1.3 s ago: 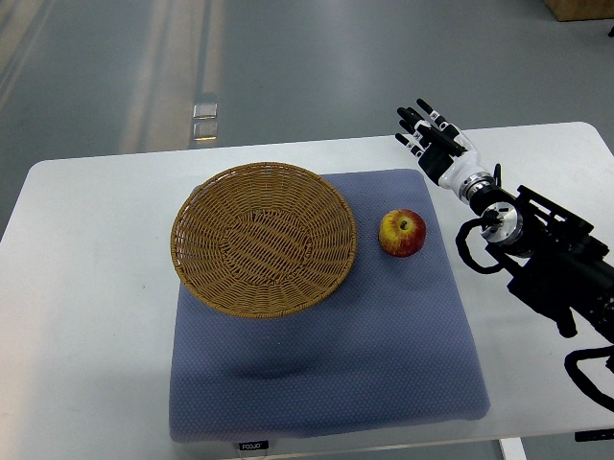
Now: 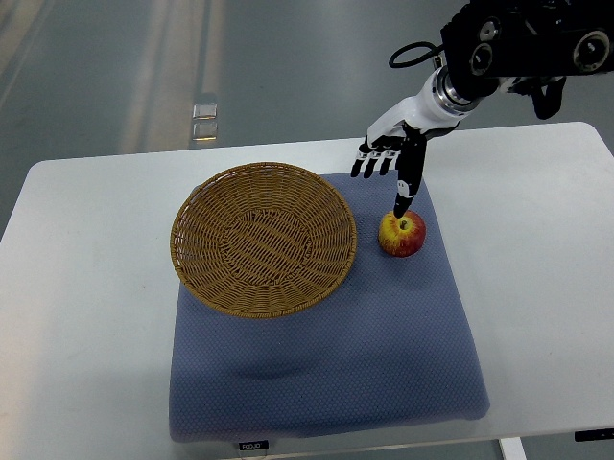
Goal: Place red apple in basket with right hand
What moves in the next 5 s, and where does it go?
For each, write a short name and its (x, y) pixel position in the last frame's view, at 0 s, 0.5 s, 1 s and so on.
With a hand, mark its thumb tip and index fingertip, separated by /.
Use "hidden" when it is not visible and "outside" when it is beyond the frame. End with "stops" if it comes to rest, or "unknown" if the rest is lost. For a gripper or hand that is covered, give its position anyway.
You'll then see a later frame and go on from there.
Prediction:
red apple: (402, 233) (402, 233) (402, 233) (400, 235) (399, 236) (336, 185) (274, 135) (257, 152) (288, 207) (275, 229) (270, 236)
five-fingered robot hand: (398, 214)/(354, 174) (404, 231)/(367, 188) (407, 243)/(376, 200) (408, 250)/(380, 208) (409, 256)/(385, 217) (349, 208)/(319, 163) (290, 159)/(254, 110) (274, 175)/(239, 129) (302, 227)/(269, 187) (291, 249)/(256, 211) (285, 256)/(251, 217)

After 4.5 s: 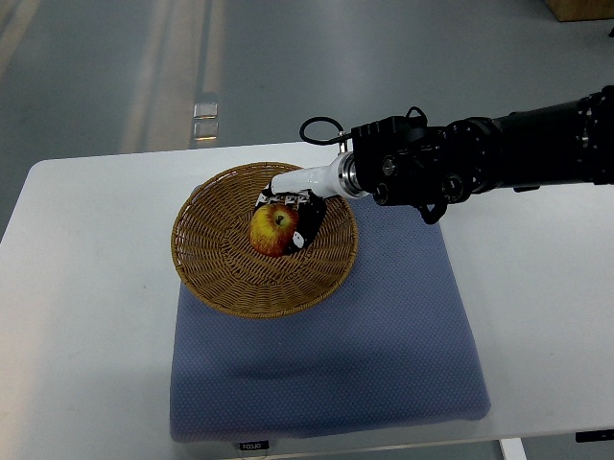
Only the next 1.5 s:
red apple: (274, 229) (270, 236) (265, 243) (254, 246)
five-fingered robot hand: (291, 249)/(256, 211) (285, 256)/(251, 217) (280, 263)/(246, 223) (268, 252)/(228, 200)

